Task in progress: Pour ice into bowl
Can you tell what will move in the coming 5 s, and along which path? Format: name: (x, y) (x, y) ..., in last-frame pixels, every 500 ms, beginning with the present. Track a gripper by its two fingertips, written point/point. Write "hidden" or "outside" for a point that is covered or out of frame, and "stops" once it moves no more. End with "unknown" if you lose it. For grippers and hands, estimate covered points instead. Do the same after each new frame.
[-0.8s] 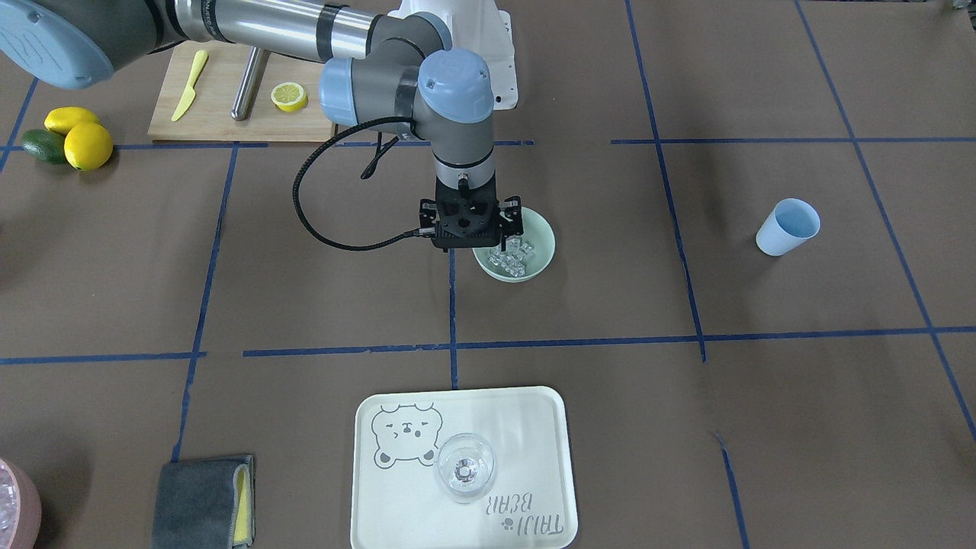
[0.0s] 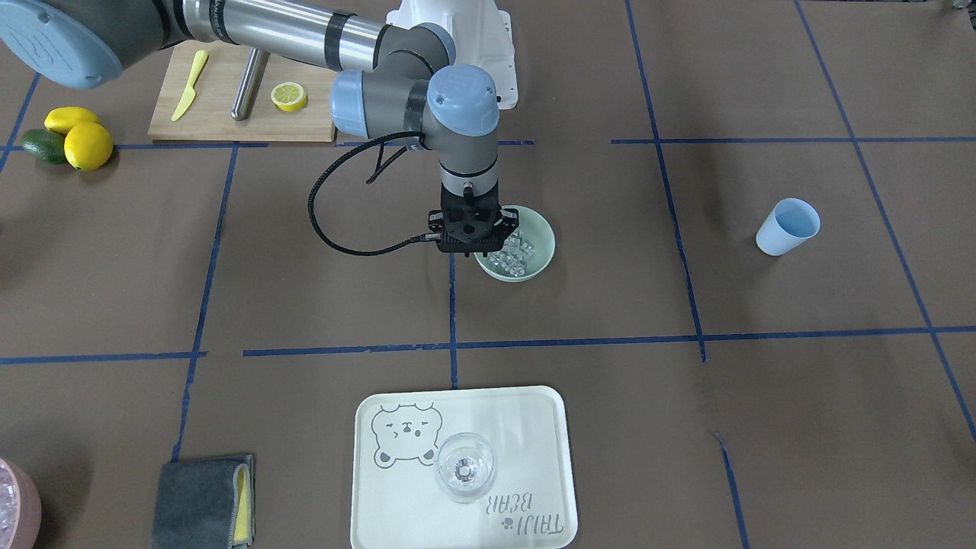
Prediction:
green bowl with ice: (514, 244) (457, 241) (396, 238) (288, 237) (181, 237) (133, 242) (124, 251) stops
robot's right gripper: (479, 252)/(476, 252) (463, 245)/(460, 245) (352, 250)/(349, 251) (211, 257)/(208, 258) (115, 250)/(112, 250) (91, 264)/(88, 265) (87, 269)/(83, 270) (80, 268)/(40, 280) (2, 268)/outside outside outside

